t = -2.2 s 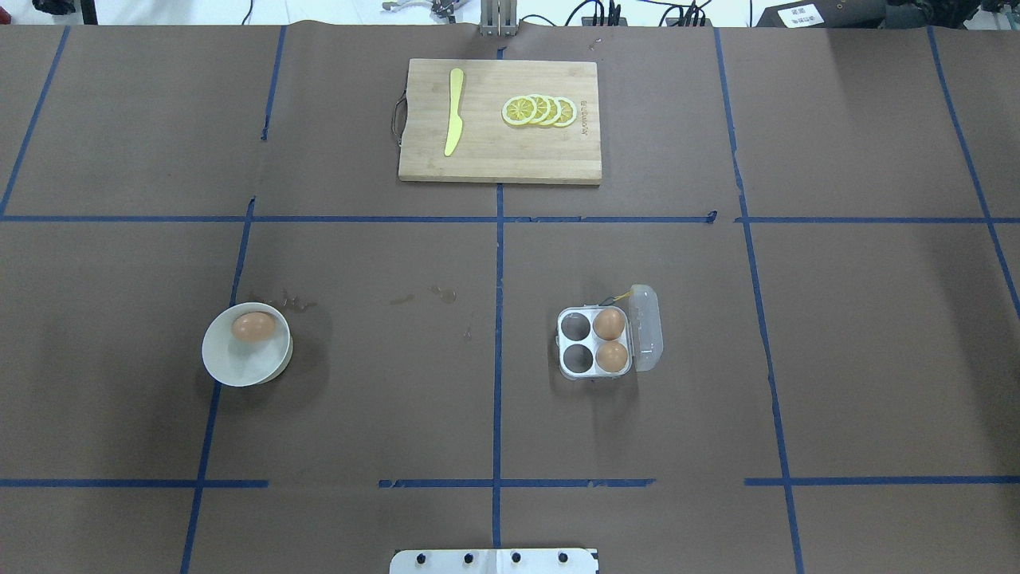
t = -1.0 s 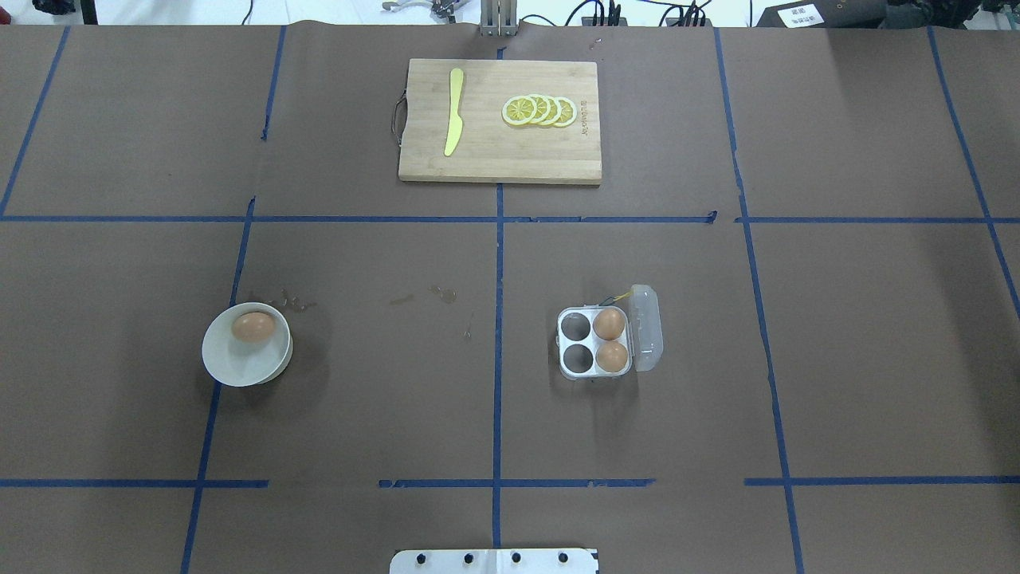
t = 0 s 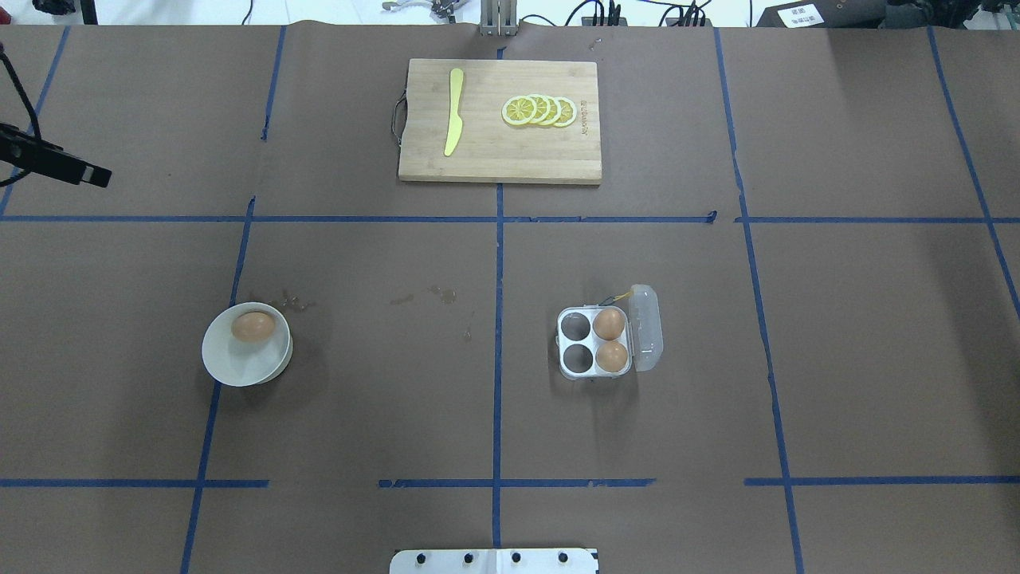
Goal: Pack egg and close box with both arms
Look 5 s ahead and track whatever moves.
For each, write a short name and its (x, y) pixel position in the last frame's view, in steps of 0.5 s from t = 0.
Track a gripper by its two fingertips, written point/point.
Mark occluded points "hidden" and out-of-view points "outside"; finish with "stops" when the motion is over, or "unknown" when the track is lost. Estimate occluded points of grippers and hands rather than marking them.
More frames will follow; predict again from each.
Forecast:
robot's left gripper: (61, 154)/(105, 178) (161, 188)/(204, 221) (217, 225)/(253, 268) (218, 231)/(245, 284) (218, 233)/(239, 289) (218, 255)/(235, 310) (233, 284)/(246, 337) (239, 295)/(250, 346) (242, 304)/(252, 351) stops

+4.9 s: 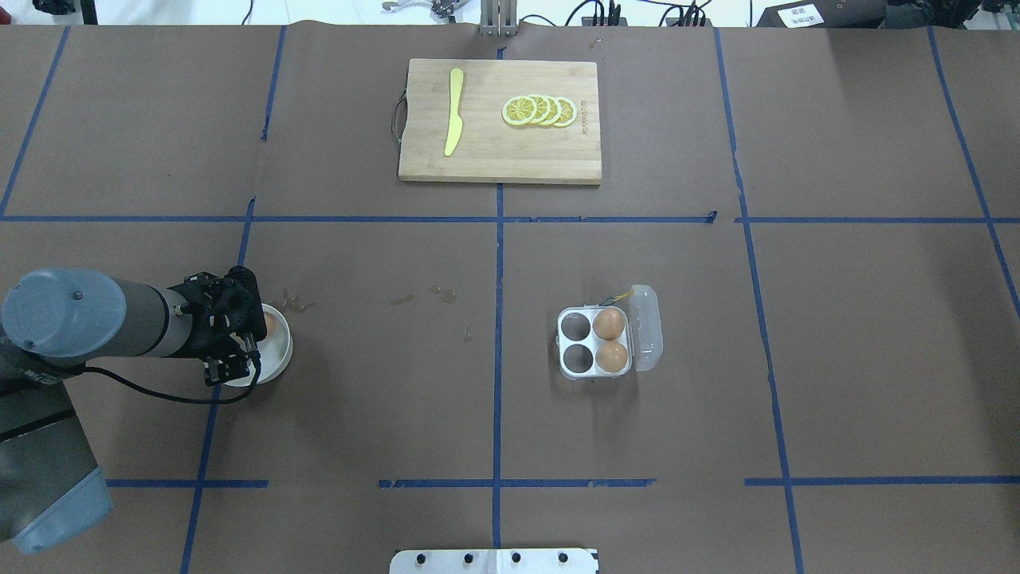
brown egg: (253, 327) (253, 327) (254, 327) (254, 318) (254, 272) (351, 251) (469, 277) (513, 303) (557, 329) (586, 344) (588, 340)
robot's left gripper: (245, 309)/(254, 354) (246, 312)/(255, 356) (248, 315)/(256, 354) (247, 311)/(253, 339) (239, 257)/(249, 287) (344, 235)/(359, 264) (463, 273)/(480, 299) (515, 318)/(530, 345) (562, 345)/(576, 373) (575, 328)/(589, 357) (576, 327)/(590, 355)

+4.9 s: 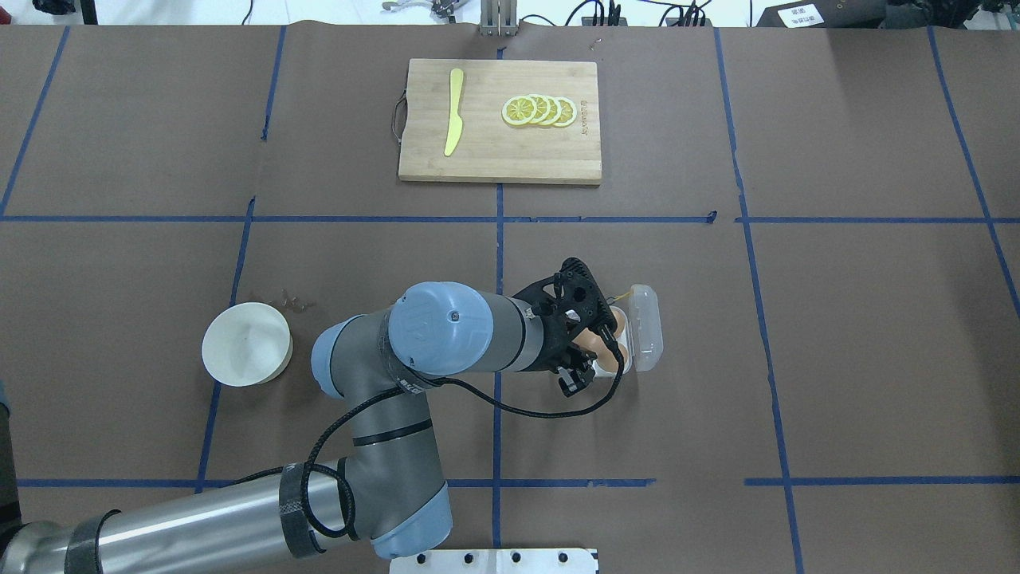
robot's left gripper: (575, 327)/(589, 356) (578, 323)/(592, 351) (567, 315)/(592, 362) (557, 289)/(586, 341) (458, 207)/(486, 257) (231, 106)/(265, 150) (21, 90)/(83, 110) outside/(18, 167) outside outside outside
robot's right gripper: outside outside outside outside outside outside outside (939, 235)/(992, 236) (807, 245)/(857, 249) (728, 294)/(741, 295) (642, 339)/(642, 339)

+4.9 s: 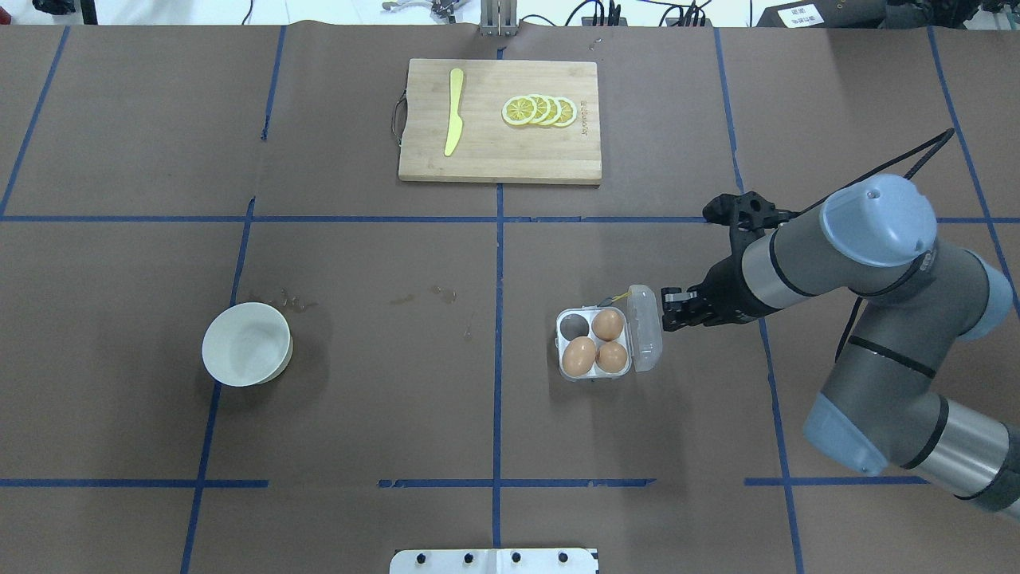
robot's right gripper: (665, 324)/(665, 324) (601, 336)/(601, 336) (671, 265)/(686, 269) (802, 222)/(854, 228) (922, 202)/(975, 198) outside outside outside outside outside outside

